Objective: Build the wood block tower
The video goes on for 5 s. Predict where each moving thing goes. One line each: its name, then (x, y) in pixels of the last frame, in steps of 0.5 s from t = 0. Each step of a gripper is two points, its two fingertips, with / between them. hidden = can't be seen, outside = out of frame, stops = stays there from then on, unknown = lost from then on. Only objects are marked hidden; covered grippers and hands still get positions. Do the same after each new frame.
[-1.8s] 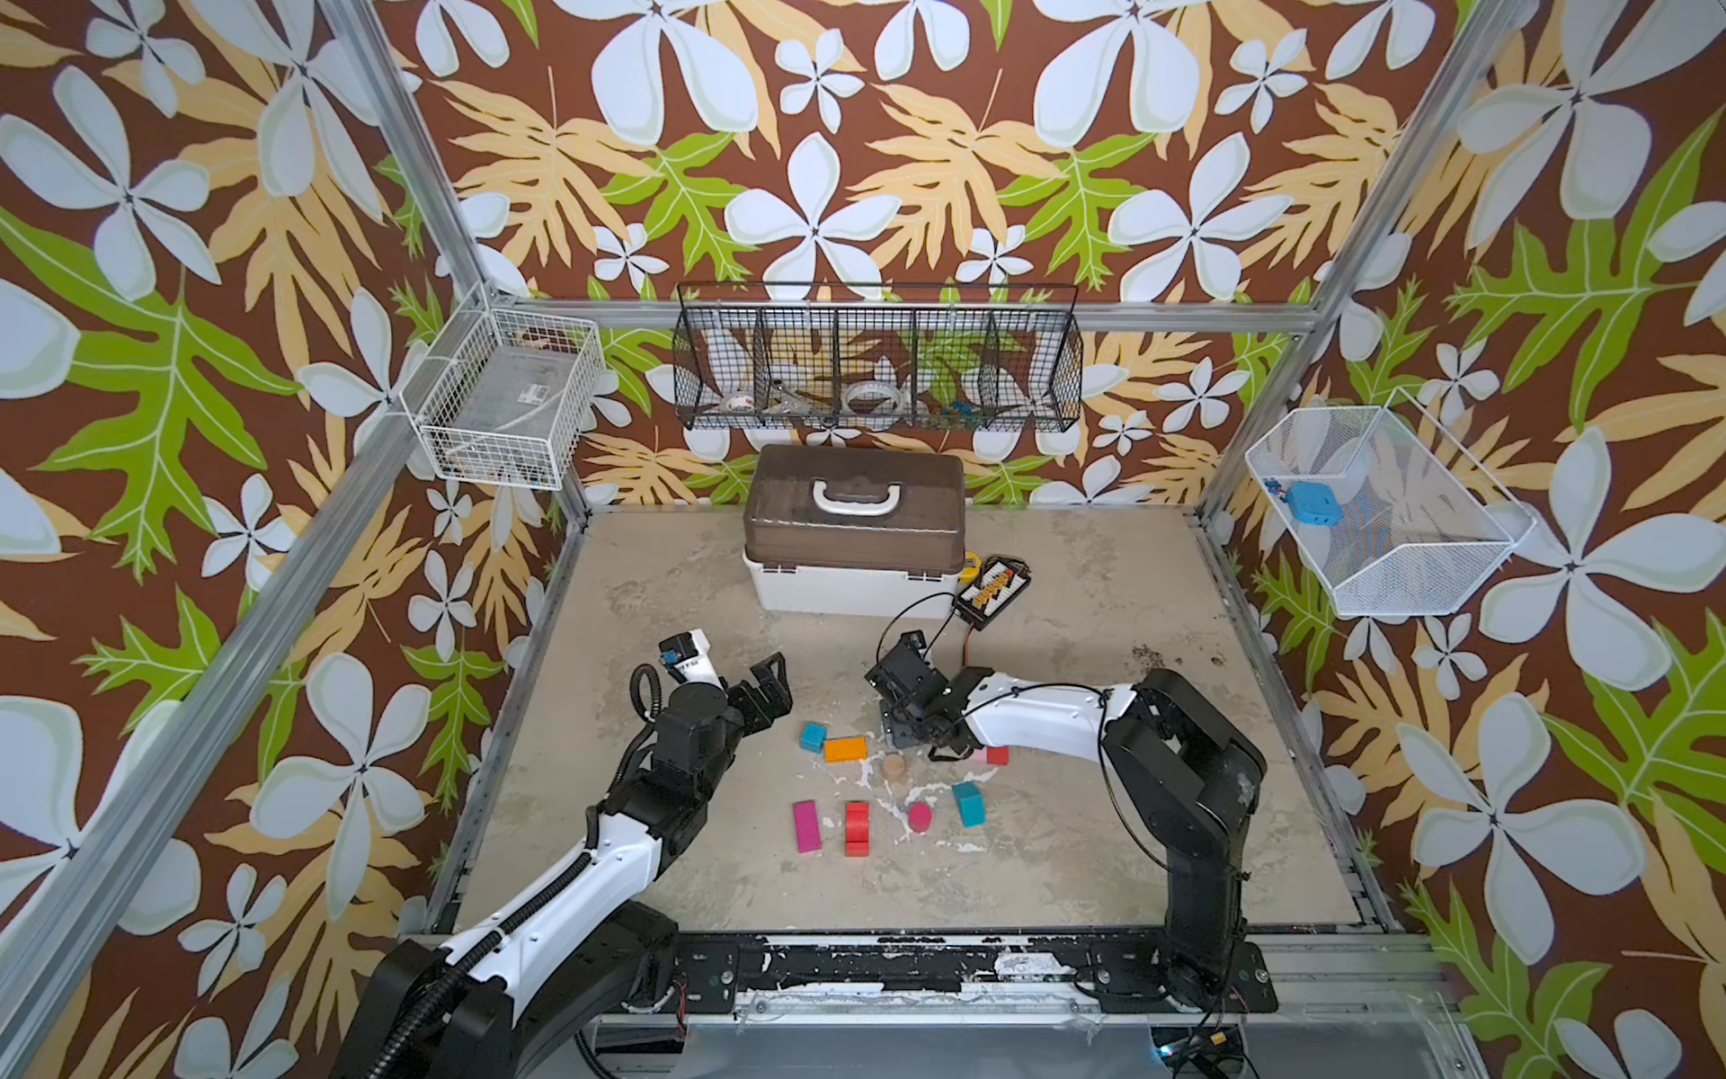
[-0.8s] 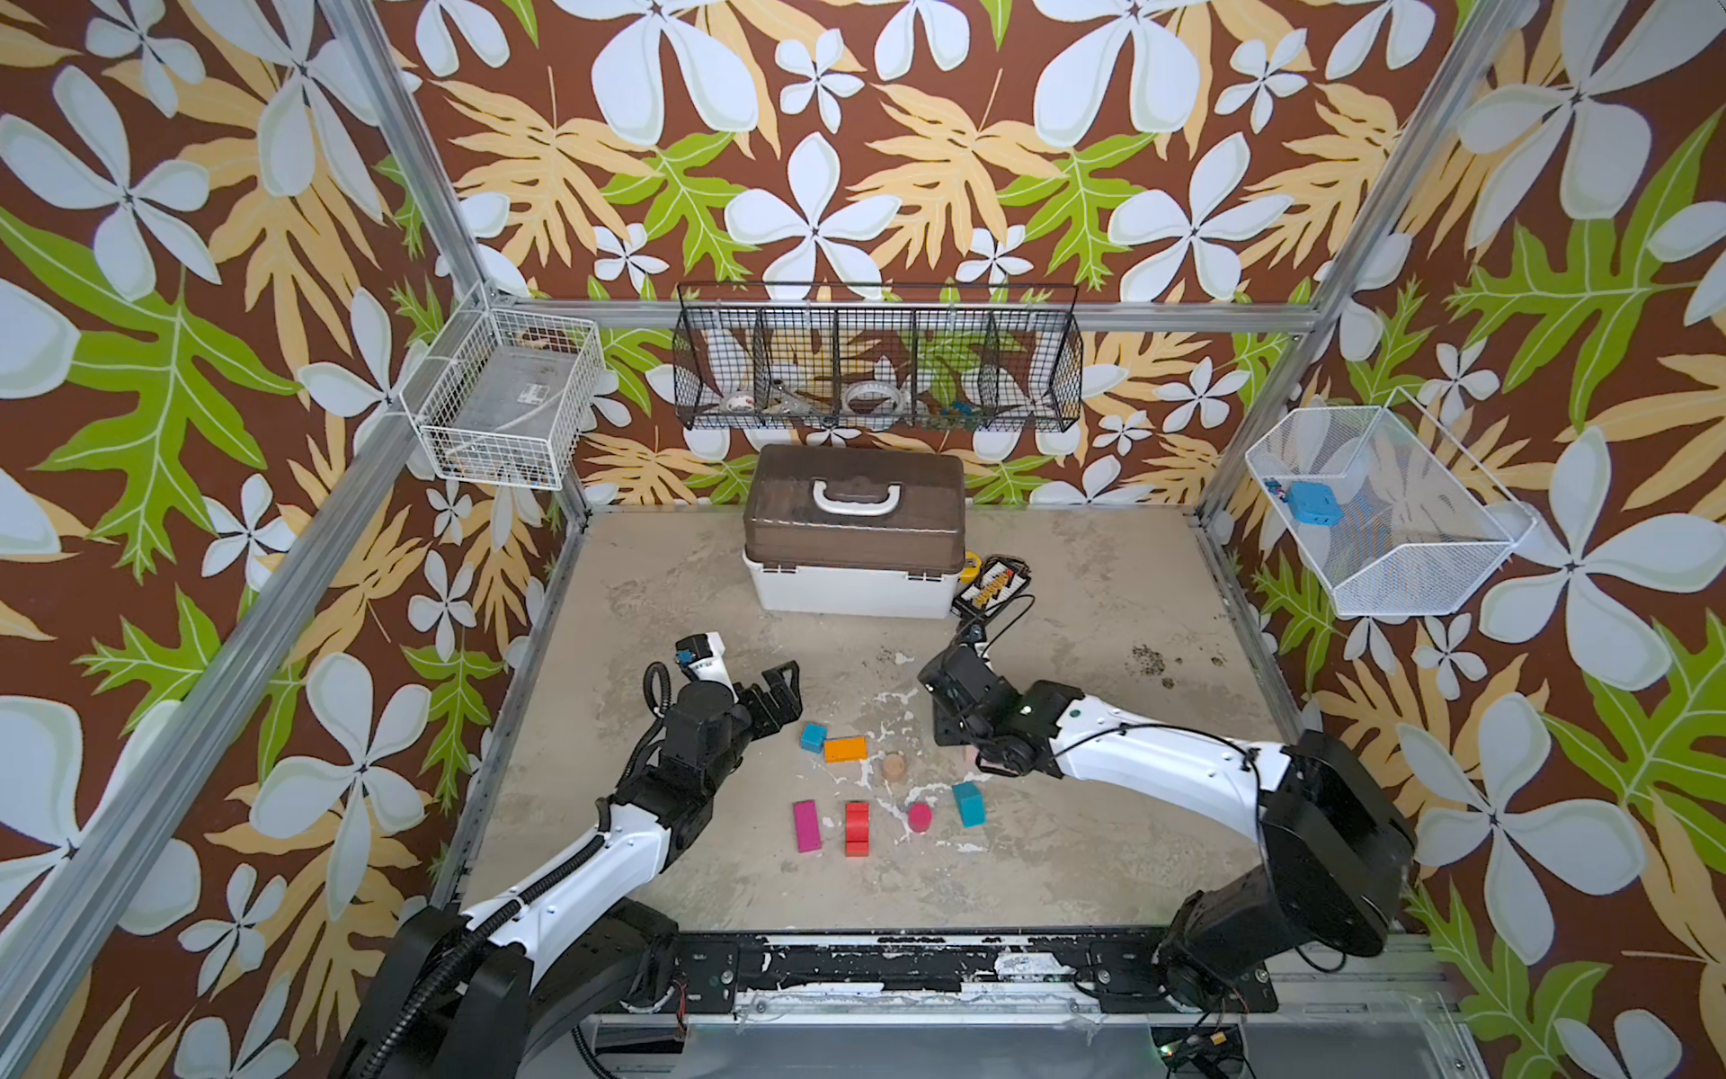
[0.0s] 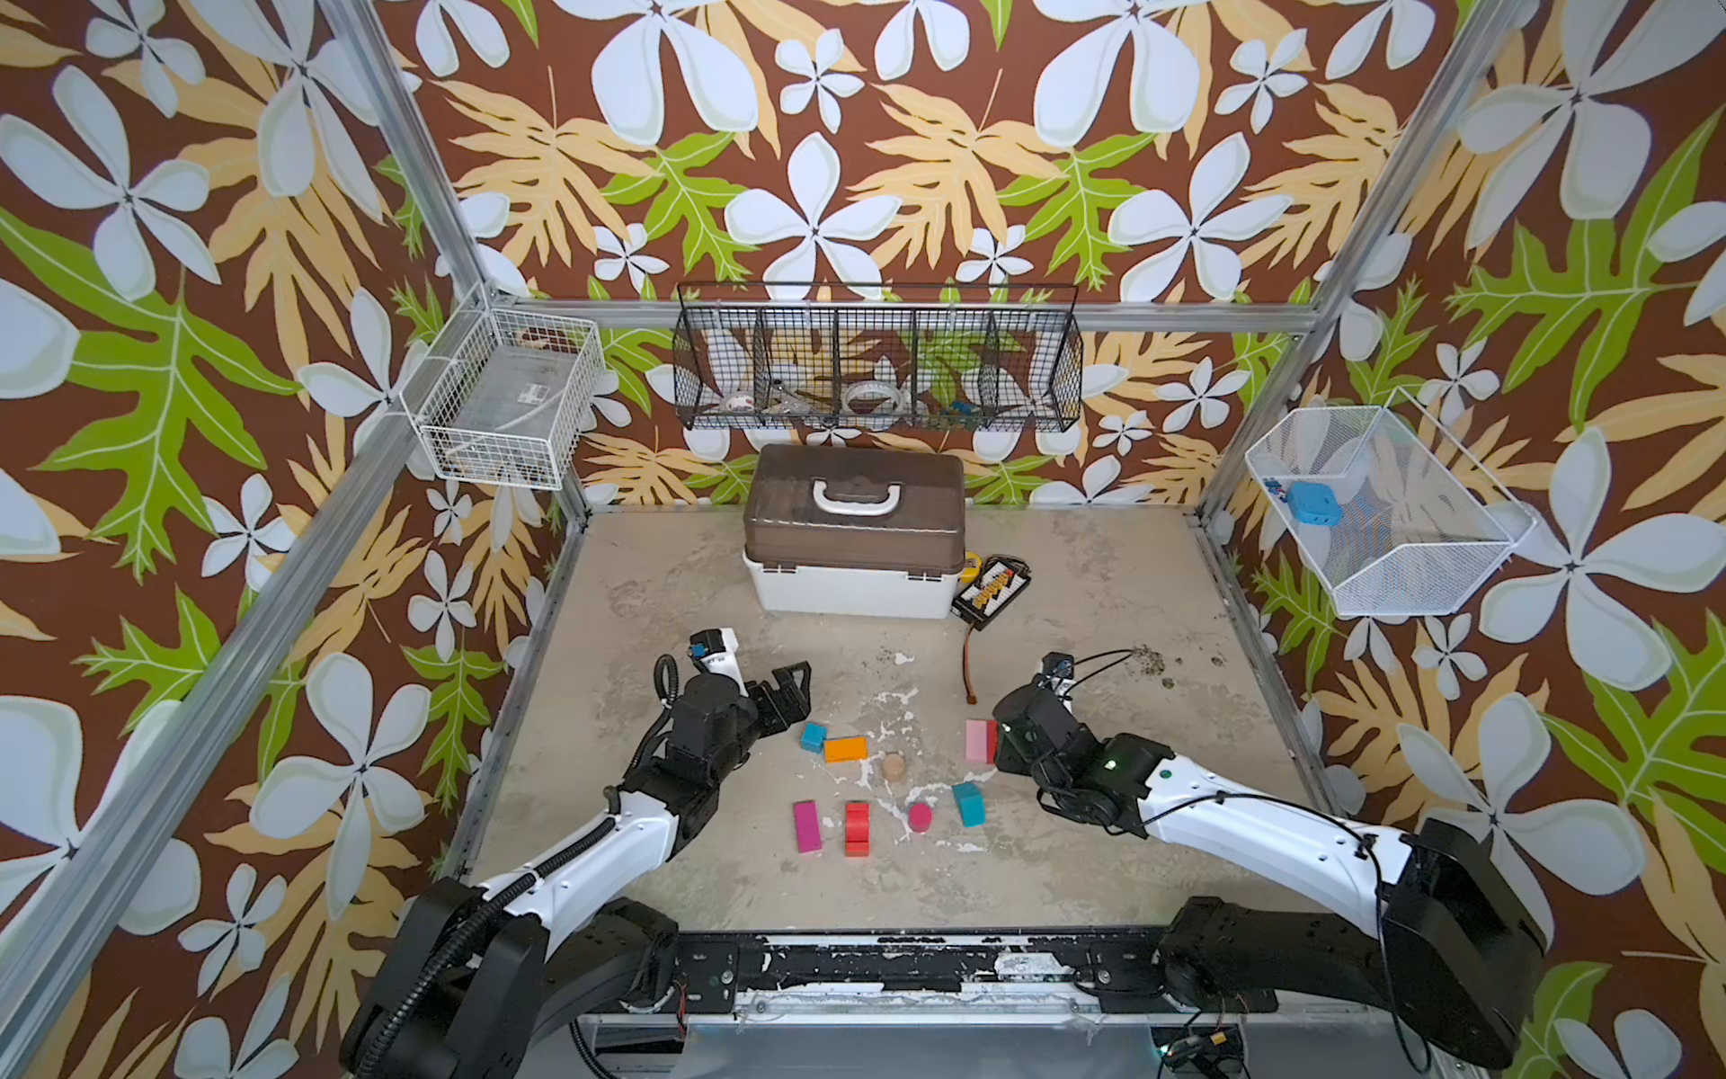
robot's right gripper: (1001, 726)/(1037, 733) (972, 728)/(1008, 732) (970, 728)/(1005, 731) (973, 726)/(1008, 728) (968, 725)/(1006, 727) (967, 724)/(1008, 727) (966, 723)/(1007, 725) (962, 720)/(1009, 723) (966, 722)/(1012, 726) (968, 712)/(1016, 717) (886, 728)/(943, 720)

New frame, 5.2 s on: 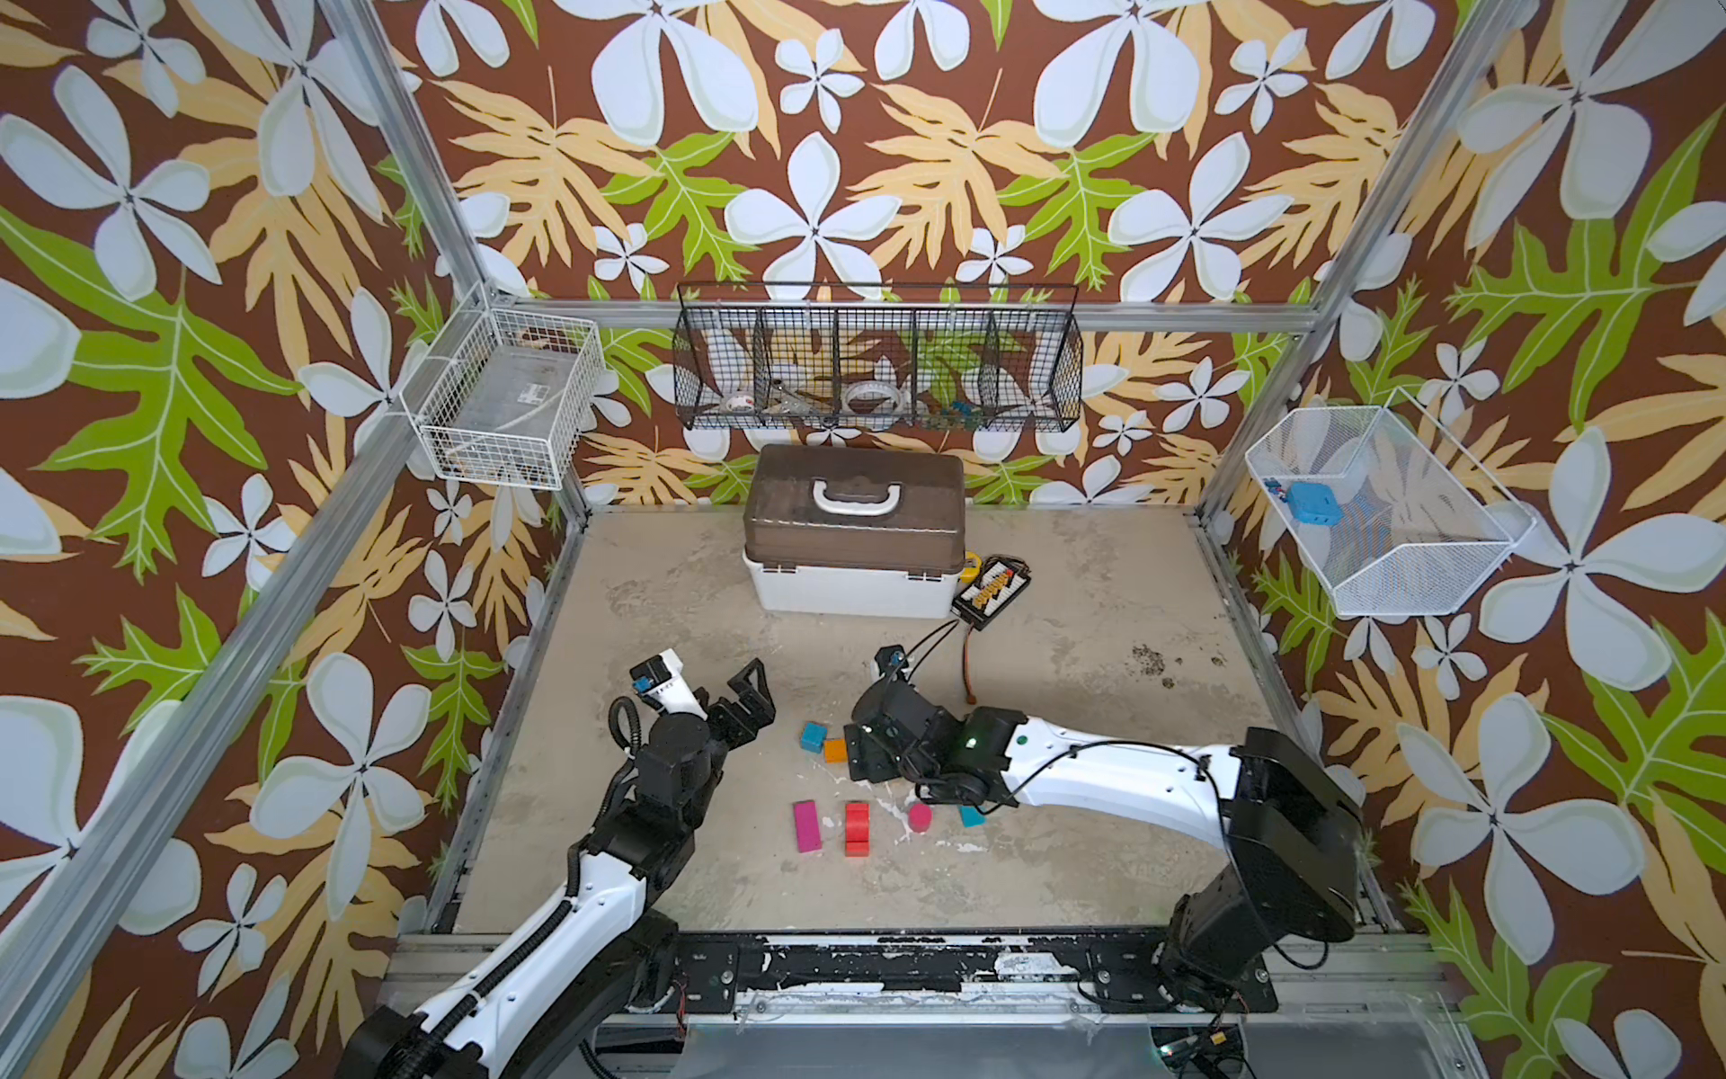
robot's right gripper: (847, 741)/(904, 728) (813, 754)/(865, 736) (822, 755)/(867, 739) (833, 753)/(868, 742) (835, 742)/(871, 732) (887, 730)/(926, 721) (976, 735)/(1015, 734) (979, 751)/(1016, 752) (969, 749)/(1006, 749) stops

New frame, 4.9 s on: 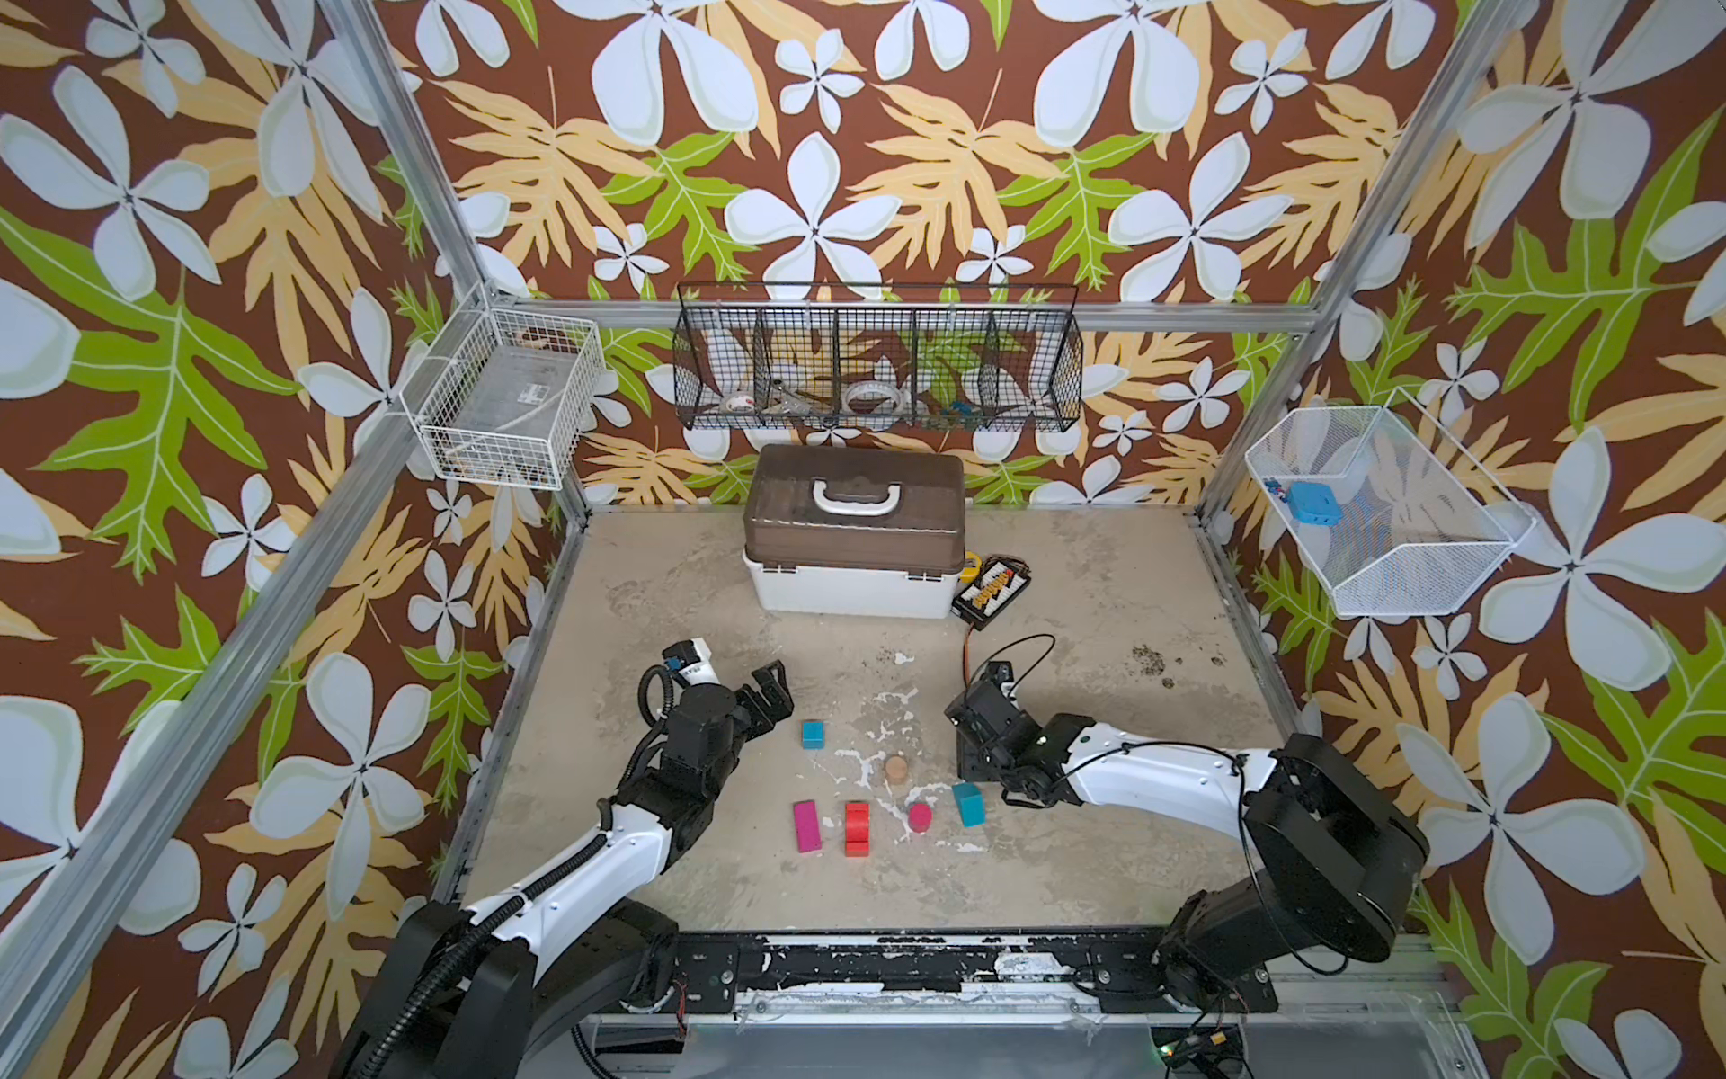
robot's right gripper: (965, 747)/(1007, 747) (964, 746)/(1009, 746) (964, 745)/(1009, 745) (964, 745)/(1008, 745) (964, 745)/(1008, 745) (963, 736)/(1019, 737) (940, 686)/(996, 680) (914, 730)/(966, 713) (850, 775)/(895, 745) (849, 811)/(885, 781) (830, 843)/(872, 802)

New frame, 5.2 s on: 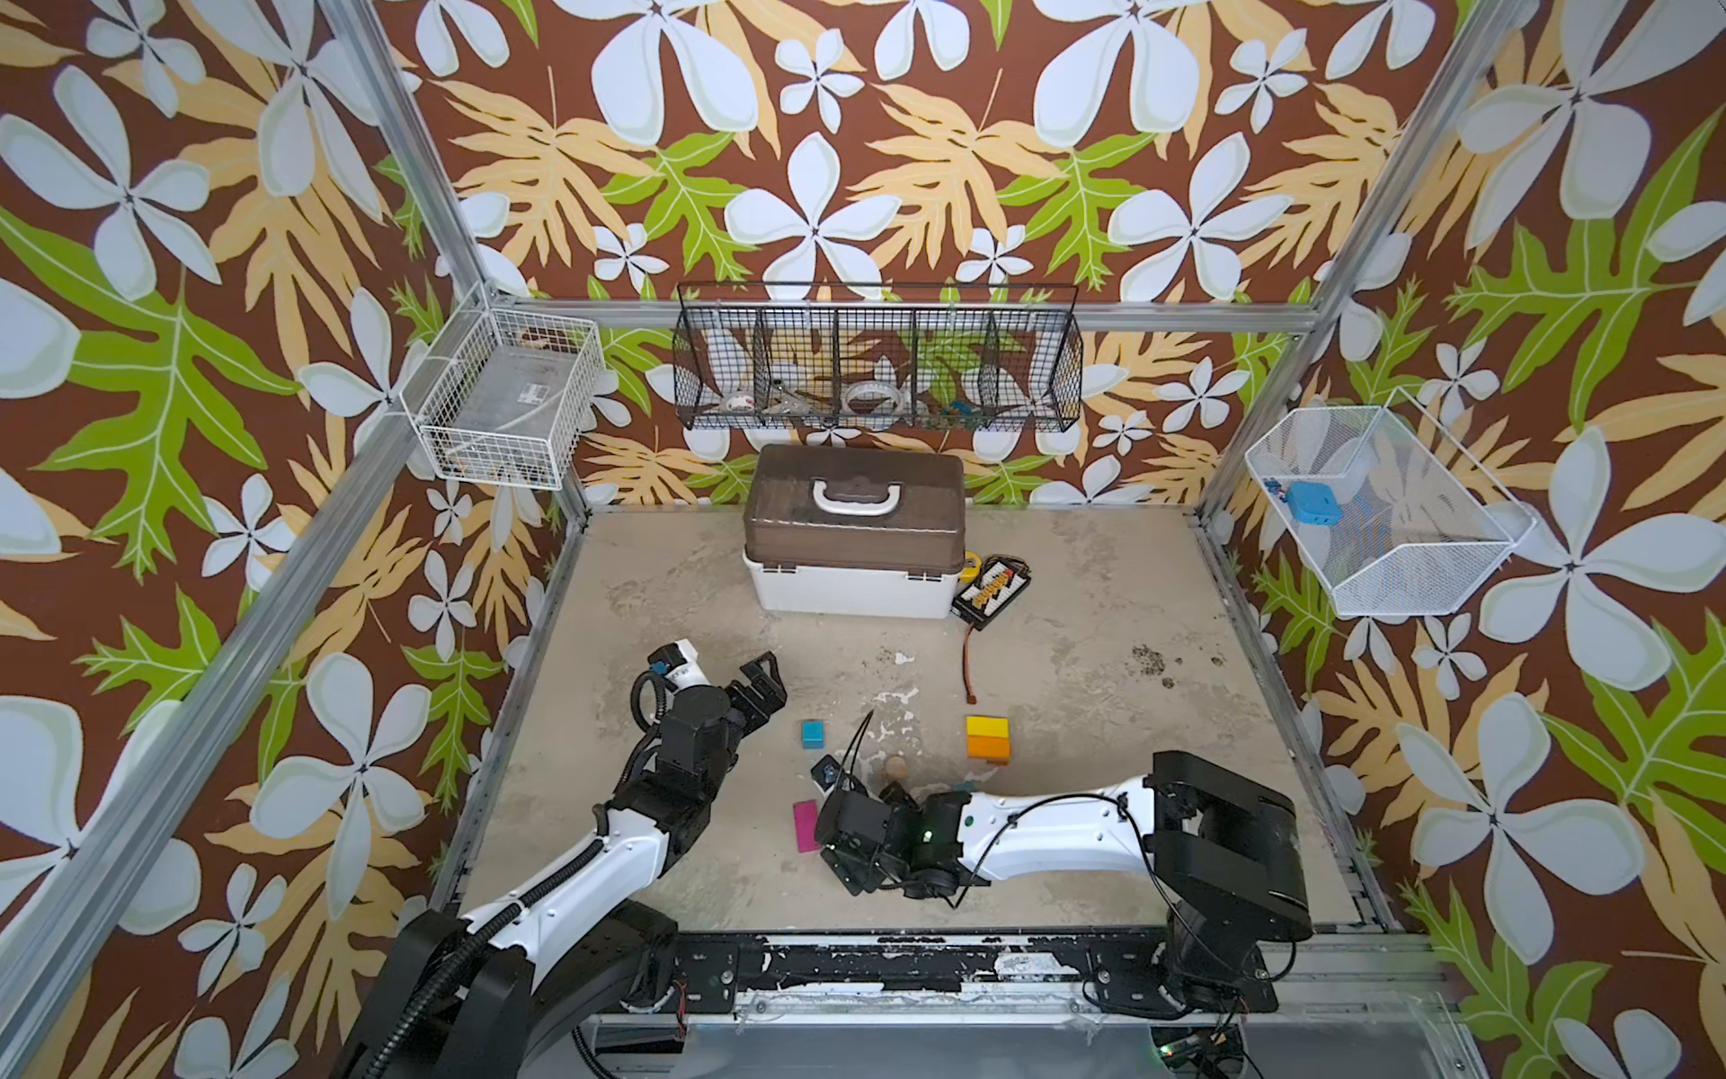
robot's right gripper: (836, 850)/(880, 807) (859, 845)/(902, 805) (845, 846)/(878, 815) (841, 837)/(857, 822) (850, 830)/(866, 817) (907, 743)/(926, 737) (974, 725)/(994, 724) stops

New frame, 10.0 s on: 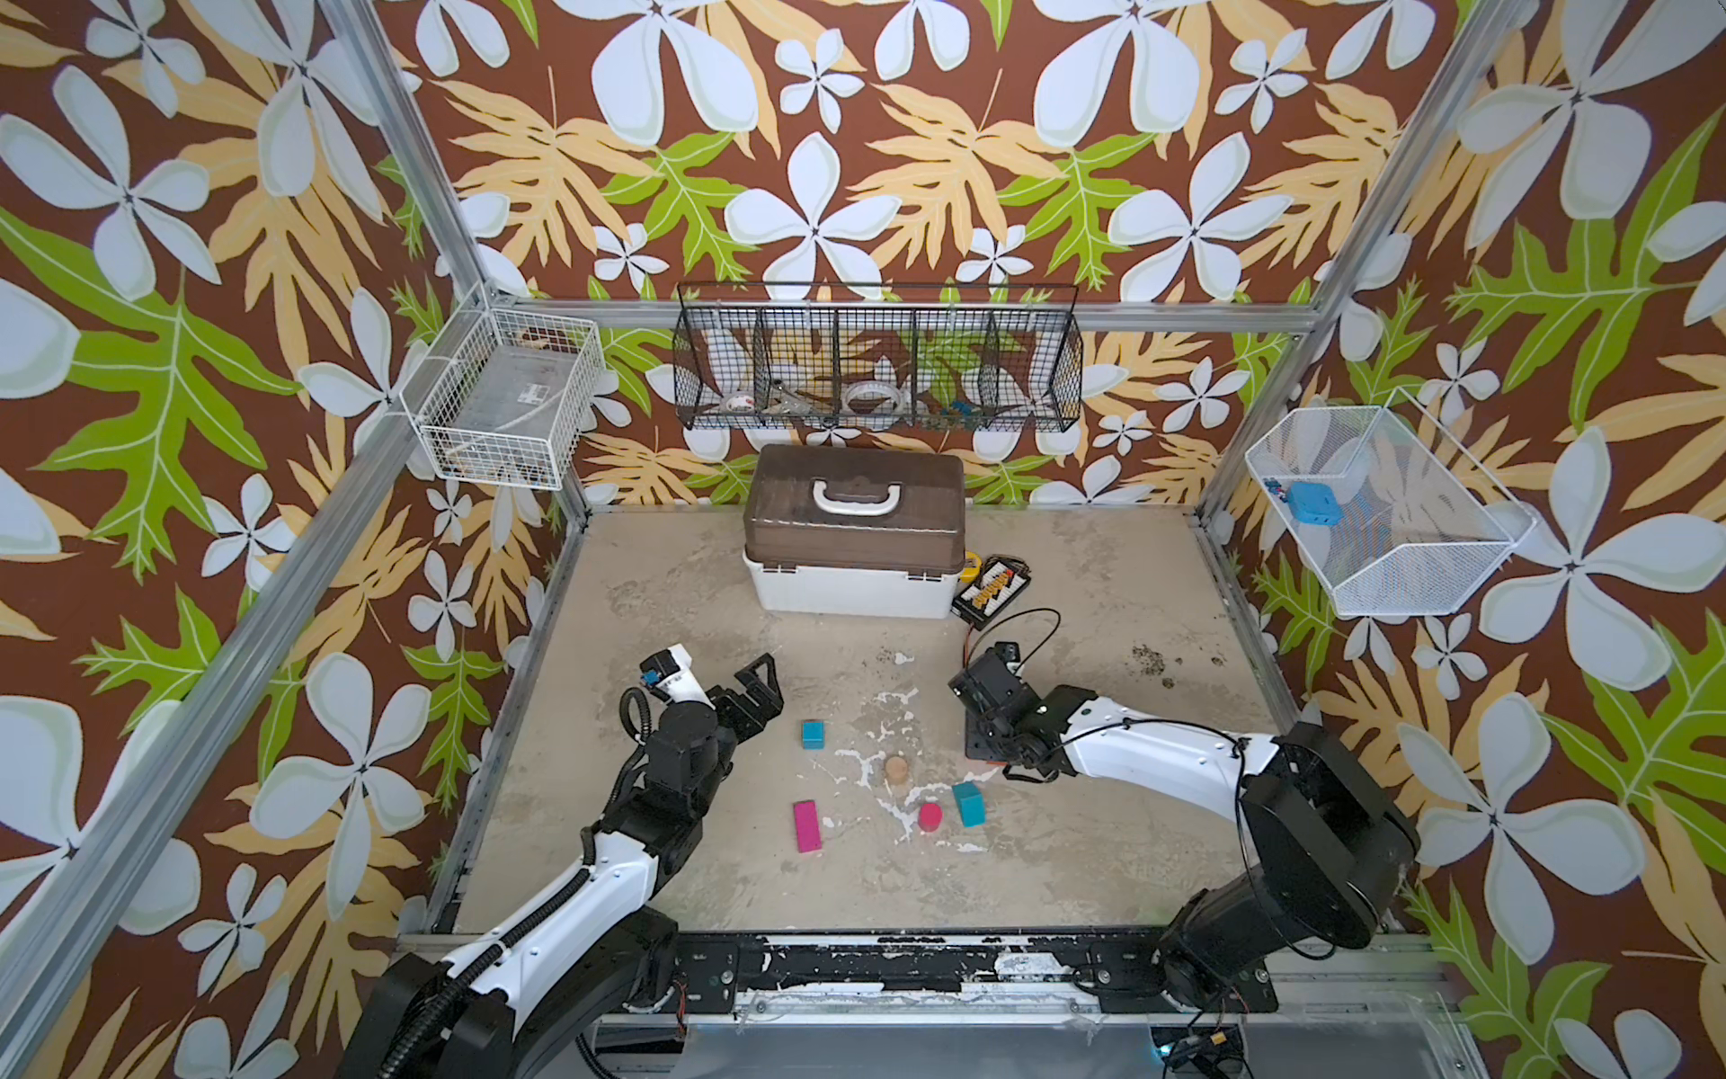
robot's left gripper: (722, 688)/(769, 658) (722, 688)/(770, 658) (722, 688)/(770, 658) (723, 688)/(770, 658) (723, 688)/(770, 658) (723, 688)/(770, 658) (696, 702)/(740, 660) (650, 752)/(678, 690) (647, 755)/(673, 692) (648, 755)/(673, 692) (693, 721)/(733, 678)
robot's right gripper: (980, 730)/(1004, 732) (979, 731)/(1003, 732) (975, 728)/(1000, 730) (980, 725)/(1005, 727) (979, 728)/(1005, 730) (976, 714)/(1008, 717) (860, 766)/(908, 747) (795, 824)/(837, 800) (797, 831)/(829, 812) (805, 829)/(823, 819) (858, 768)/(875, 761)

